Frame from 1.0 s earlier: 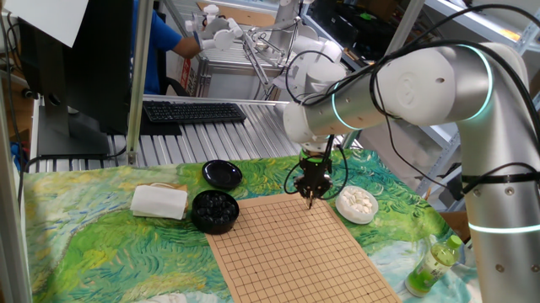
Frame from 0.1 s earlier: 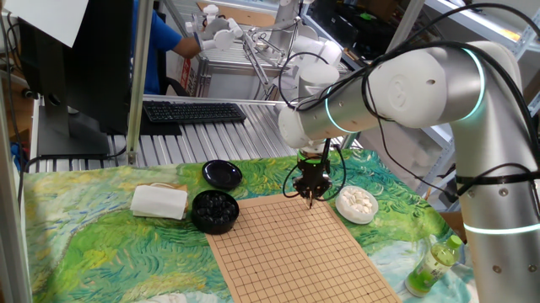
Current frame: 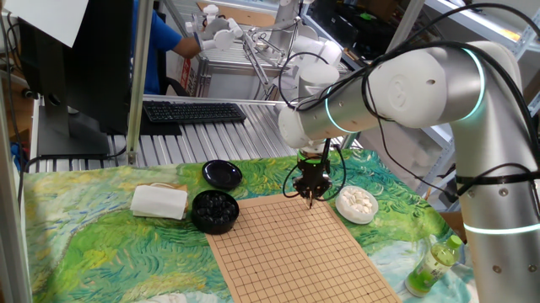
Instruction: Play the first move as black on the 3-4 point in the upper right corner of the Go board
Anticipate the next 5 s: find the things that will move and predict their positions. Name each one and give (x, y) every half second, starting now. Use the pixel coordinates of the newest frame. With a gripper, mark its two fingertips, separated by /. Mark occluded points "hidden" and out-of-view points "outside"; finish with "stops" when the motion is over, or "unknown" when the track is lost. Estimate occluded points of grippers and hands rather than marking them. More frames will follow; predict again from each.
gripper: (310, 206)/(311, 206) (310, 206)/(311, 206) (310, 206)/(312, 206) (304, 206)/(316, 206) (306, 205)/(318, 205) (312, 198)/(320, 199) (320, 197)/(320, 197) (321, 197)/(321, 197) (321, 197)/(321, 197) (329, 197)/(329, 197) (338, 202)/(338, 202)

